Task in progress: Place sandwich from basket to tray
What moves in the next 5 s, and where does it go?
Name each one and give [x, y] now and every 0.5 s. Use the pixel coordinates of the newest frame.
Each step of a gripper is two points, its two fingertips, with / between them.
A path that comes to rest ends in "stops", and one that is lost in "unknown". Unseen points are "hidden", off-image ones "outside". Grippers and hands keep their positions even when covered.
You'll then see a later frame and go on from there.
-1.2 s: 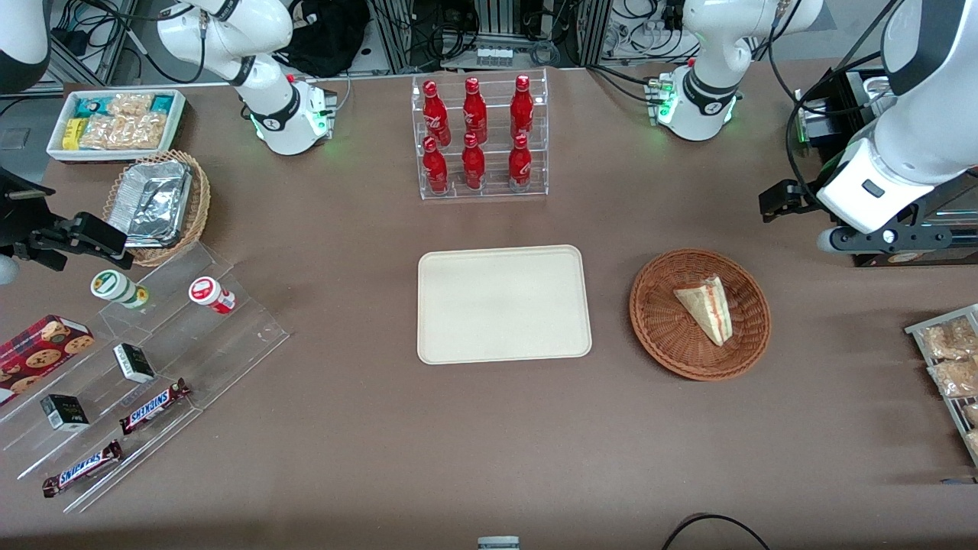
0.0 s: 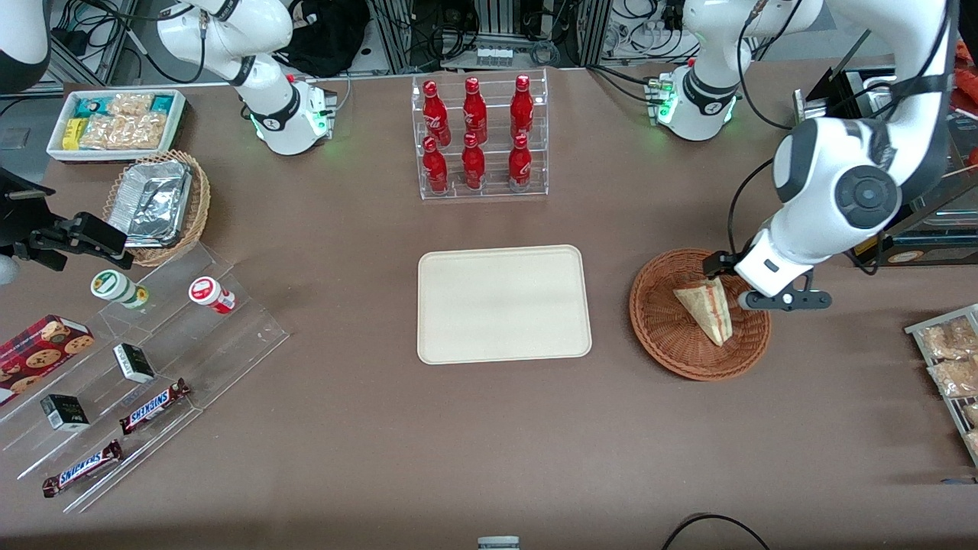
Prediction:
triangular sandwich: [706, 307] [706, 307] [706, 307] [706, 307] [706, 301] [665, 297] [587, 301] [522, 301] [509, 302] stops
gripper: [717, 274]/[766, 273] [706, 285]/[748, 273] [702, 301]/[734, 277] [698, 304]/[724, 284] [716, 287]/[723, 282] [671, 277]/[679, 274] [579, 279]/[585, 278] [521, 276]/[528, 274] [507, 277]/[513, 276] [496, 291]/[522, 286] [524, 280]/[569, 266]

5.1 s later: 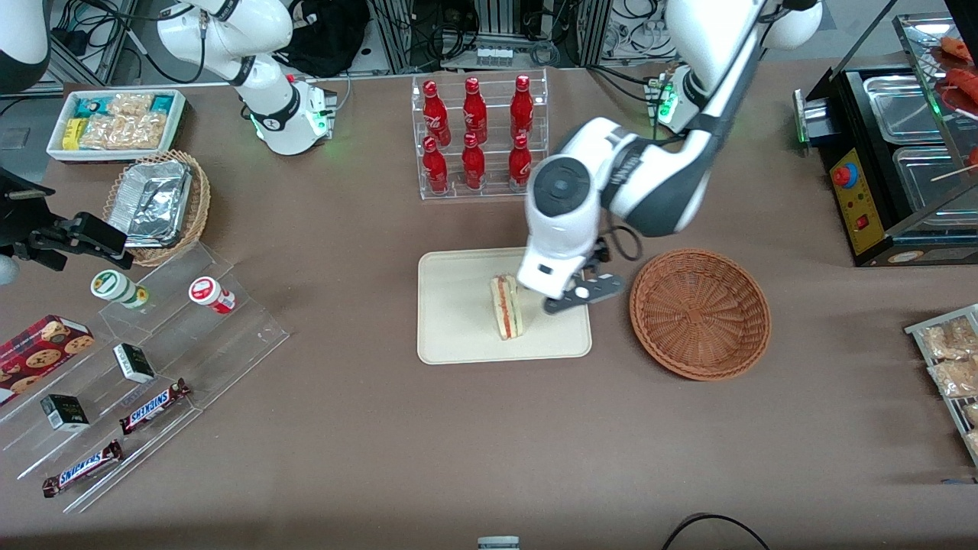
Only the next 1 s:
gripper: [546, 284]/[592, 268] [623, 297]/[670, 283] [688, 269]/[740, 259]

